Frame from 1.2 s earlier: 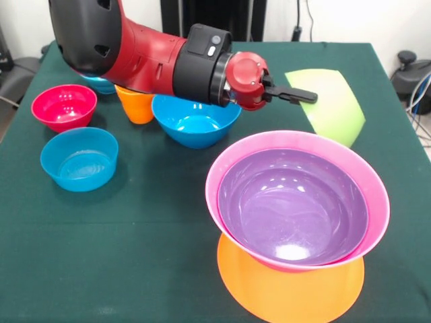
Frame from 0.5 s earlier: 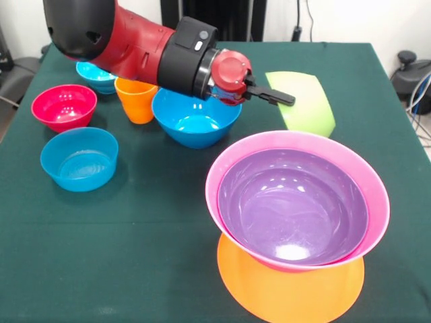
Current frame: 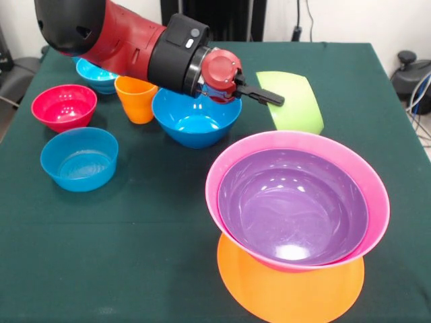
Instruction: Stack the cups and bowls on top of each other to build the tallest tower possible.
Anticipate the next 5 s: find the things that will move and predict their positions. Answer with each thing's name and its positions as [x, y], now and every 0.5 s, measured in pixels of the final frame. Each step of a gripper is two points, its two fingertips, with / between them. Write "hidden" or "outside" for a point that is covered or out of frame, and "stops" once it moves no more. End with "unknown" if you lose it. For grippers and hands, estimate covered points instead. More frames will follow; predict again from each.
light green bowl: [292, 103] [289, 103] [283, 107] [276, 112] [269, 108] [260, 100] [249, 84] [244, 51] [242, 15] hidden hidden
black robot gripper: [284, 102]/[279, 106] [280, 102]/[276, 107] [275, 107]/[271, 112] [270, 112]/[266, 116] [265, 107]/[261, 112] [256, 97]/[252, 102] [246, 77]/[242, 83] [241, 45]/[238, 51] [238, 9]/[235, 15] outside outside

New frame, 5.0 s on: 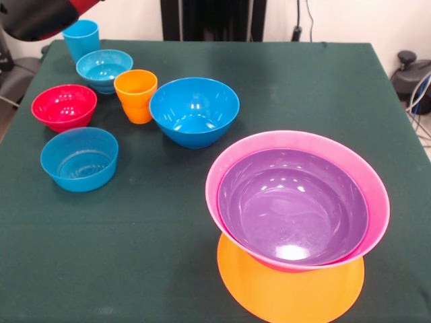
light green bowl: hidden hidden hidden hidden hidden [271, 1] [313, 0] [314, 0] [311, 0] [294, 1] [271, 3]

